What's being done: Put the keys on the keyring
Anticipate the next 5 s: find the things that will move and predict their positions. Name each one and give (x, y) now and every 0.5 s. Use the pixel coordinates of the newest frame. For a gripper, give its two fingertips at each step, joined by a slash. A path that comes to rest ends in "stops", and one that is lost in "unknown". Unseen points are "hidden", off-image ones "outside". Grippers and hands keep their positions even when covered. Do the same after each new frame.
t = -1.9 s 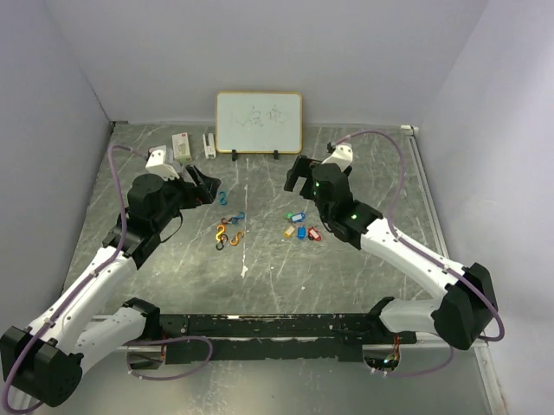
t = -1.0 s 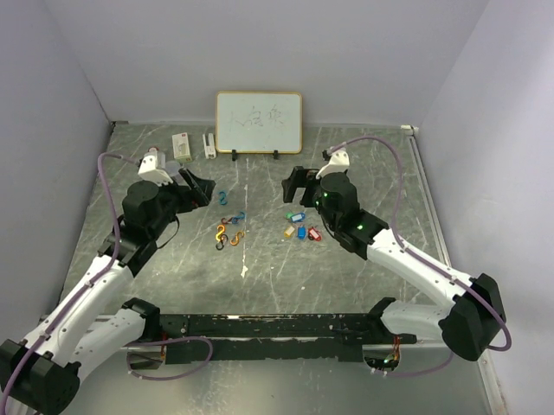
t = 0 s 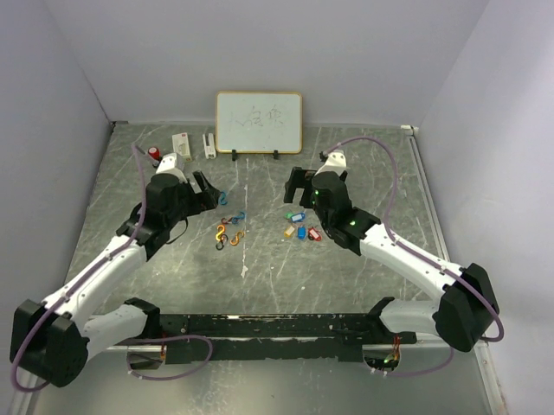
robot's left gripper: (195, 198)/(219, 192) (201, 196)/(226, 191) (215, 198)/(239, 196) (214, 199)/(239, 197) (213, 198)/(237, 196) (214, 198)/(235, 196) (219, 197)/(227, 197) (225, 197)/(225, 197) (231, 182)/(231, 182) (233, 197)/(233, 197) (232, 200)/(232, 200)
robot's right gripper: (286, 184)/(317, 186) (286, 184)/(317, 186) (289, 181)/(320, 184) (290, 181)/(322, 184) (292, 180)/(323, 183) (292, 180)/(323, 184) (292, 180)/(324, 183) (293, 180)/(324, 183) (299, 188)/(328, 192) (295, 201)/(311, 202) (290, 217)/(301, 217)

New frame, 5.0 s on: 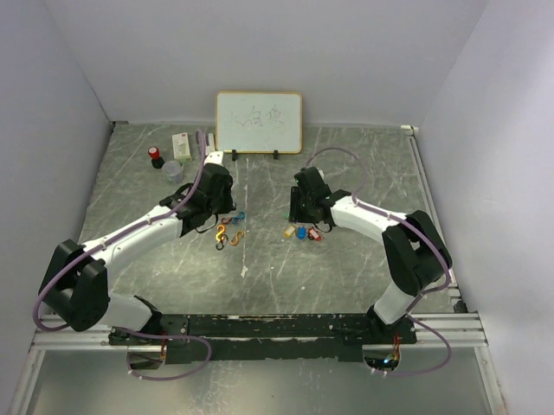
blue S-shaped clip: hidden hidden hidden hidden hidden (246, 206) (251, 211) (255, 214) (255, 212) stops
key with yellow tag: (288, 233) (288, 233) (288, 233) (291, 226) (291, 219) (276, 216) (269, 217) (262, 219) (261, 222) stops
robot's left gripper: (232, 200)/(232, 200) (232, 200)/(232, 200) (231, 200)/(231, 200) (231, 201)/(231, 201) (234, 200)/(234, 200) (246, 202)/(246, 202) (254, 207)/(254, 207) (257, 211)/(257, 211) (257, 211)/(257, 211) (254, 207)/(254, 207) (254, 206)/(254, 206)
robot's right gripper: (290, 218)/(301, 219) (289, 222)/(298, 222) (292, 224)/(296, 224) (296, 223)/(296, 223) (291, 203)/(292, 203) (274, 208)/(274, 208) (262, 213)/(263, 212) (260, 211)/(261, 210) (258, 213)/(258, 213) stops

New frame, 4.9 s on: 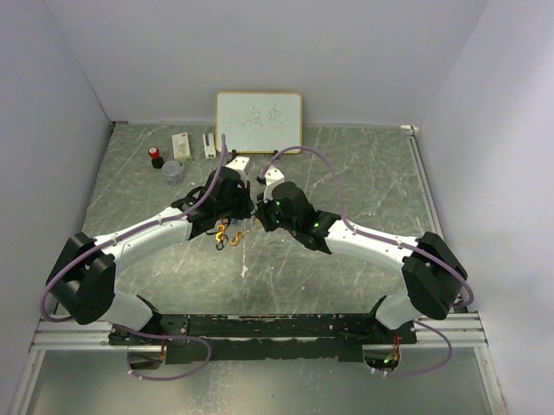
blue S-shaped clip: (254, 208) hidden (271, 190) hidden hidden hidden hidden hidden hidden hidden (354, 169)
key with yellow tag: (257, 221) (260, 222) (267, 207) hidden hidden (342, 169) (348, 164) hidden hidden hidden (344, 169)
robot's left gripper: (254, 206)/(254, 206) (239, 203)/(262, 206) (222, 198)/(250, 198) (216, 196)/(245, 195) (218, 197)/(247, 196) (218, 197)/(247, 196) (219, 198)/(247, 197) (219, 198)/(247, 197) (220, 200)/(248, 200) stops
robot's right gripper: (256, 214)/(256, 214) (258, 216)/(259, 215) (266, 200)/(267, 200) (341, 164)/(342, 164) (344, 171)/(345, 171) (347, 157)/(348, 157) (352, 156)/(353, 156) (346, 156)/(361, 163) (297, 180)/(314, 182) (297, 205)/(308, 205) (295, 212)/(304, 212)

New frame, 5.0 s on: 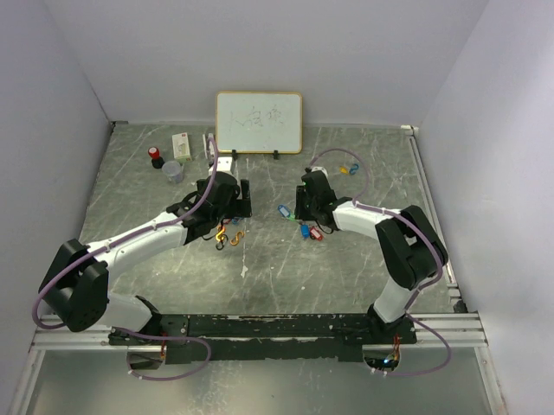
key with green tag: (293, 217) (293, 217) (299, 213) (301, 206) (300, 203) (300, 202) (300, 201) (299, 203) (285, 214) (270, 222) (268, 222)
orange S-shaped clip: (237, 238) (237, 238) (237, 238) (237, 238) hidden hidden hidden (247, 230) hidden (265, 203) (268, 206)
robot's left gripper: (221, 203)/(249, 203) (221, 203)/(249, 203) (221, 205)/(249, 206) (224, 209)/(250, 212) (229, 227)/(253, 234) (229, 232)/(250, 240) (233, 235)/(249, 242) (241, 237)/(241, 237) (254, 207)/(254, 207) (261, 205)/(261, 205) (266, 209)/(266, 209)
robot's right gripper: (295, 213)/(303, 213) (297, 215)/(301, 215) (301, 208)/(302, 208) (302, 197)/(303, 197) (303, 195)/(303, 195) (303, 195)/(303, 195) (303, 195)/(304, 195) (303, 196)/(304, 196) (281, 209)/(282, 209) (270, 215)/(271, 215) (268, 216)/(269, 216)

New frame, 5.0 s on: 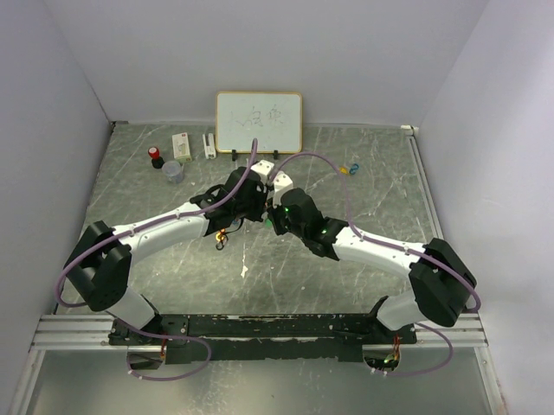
key with green tag: (268, 222) (270, 220) (272, 219) (274, 217) hidden hidden hidden (354, 201) hidden (351, 202) (351, 202)
orange S-shaped clip: (268, 206) (267, 207) (268, 207) (269, 207) hidden (279, 206) hidden hidden hidden (353, 196) (353, 196)
robot's left gripper: (266, 209)/(266, 209) (266, 212)/(266, 212) (266, 211)/(266, 211) (266, 214)/(266, 214) (251, 210)/(273, 219) (235, 203)/(263, 209) (230, 202)/(258, 207) (230, 203)/(259, 207) (230, 204)/(258, 208) (231, 205)/(259, 209) (219, 208)/(247, 210)
robot's right gripper: (268, 216)/(269, 215) (269, 214)/(270, 214) (270, 212)/(271, 212) (273, 211)/(274, 210) (279, 208)/(279, 207) (289, 199)/(289, 199) (342, 184)/(343, 184) (354, 191)/(354, 191) (330, 188)/(352, 191) (291, 206)/(309, 205) (276, 217)/(287, 214)

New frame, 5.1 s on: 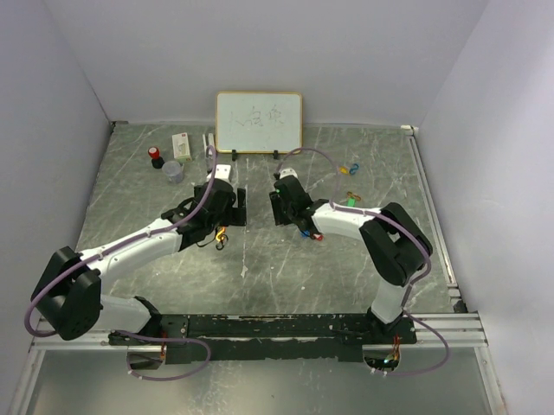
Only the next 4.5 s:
robot's left gripper: (217, 210)/(244, 212) (215, 212)/(242, 213) (215, 212)/(242, 214) (215, 212)/(242, 214) (216, 213)/(242, 214) (216, 214)/(242, 215) (218, 215)/(243, 217) (221, 217)/(243, 223) (227, 212)/(246, 218) (231, 212)/(245, 217)
robot's right gripper: (276, 216)/(285, 213) (278, 213)/(284, 211) (277, 215)/(282, 213) (280, 216)/(281, 215) (281, 207)/(282, 207) (279, 203)/(280, 203) (273, 201)/(274, 200) (277, 199)/(277, 199) (280, 197)/(281, 197) (285, 195)/(285, 195)

